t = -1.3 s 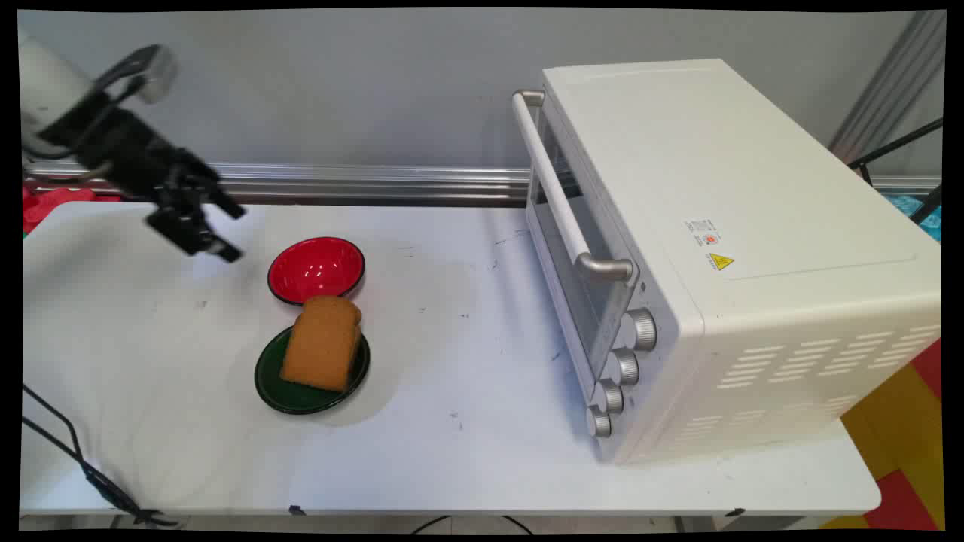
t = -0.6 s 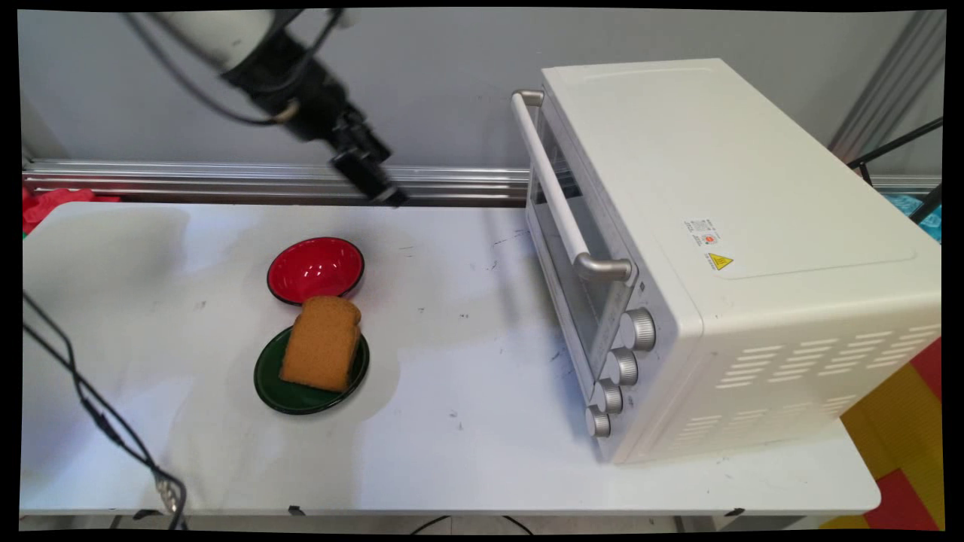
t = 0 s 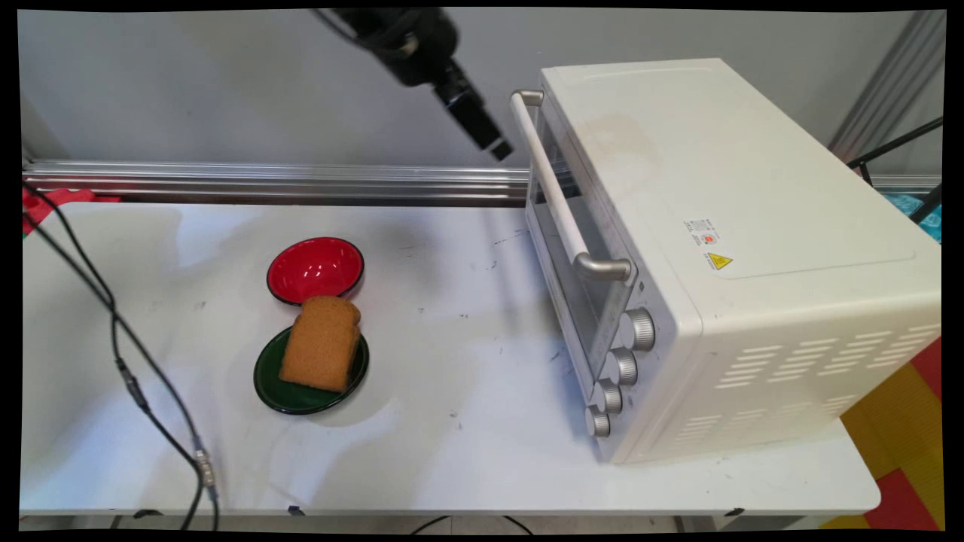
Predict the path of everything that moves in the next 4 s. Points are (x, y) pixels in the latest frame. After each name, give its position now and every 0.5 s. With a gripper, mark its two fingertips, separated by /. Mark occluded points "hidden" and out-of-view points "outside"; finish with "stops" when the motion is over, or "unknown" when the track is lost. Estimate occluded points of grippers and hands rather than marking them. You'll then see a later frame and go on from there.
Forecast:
glass oven door with handle: (571, 233) (571, 233) (571, 233) (571, 233) (566, 236) (542, 243) (524, 251) (507, 261) (491, 274)
black robot gripper: (505, 155)/(496, 145) (525, 156)/(516, 145) (546, 156)/(537, 146) (566, 158)/(557, 148) (562, 193)/(553, 178) (515, 200)/(509, 186) (484, 211)/(479, 197) (453, 224)/(448, 210) (422, 239)/(419, 226)

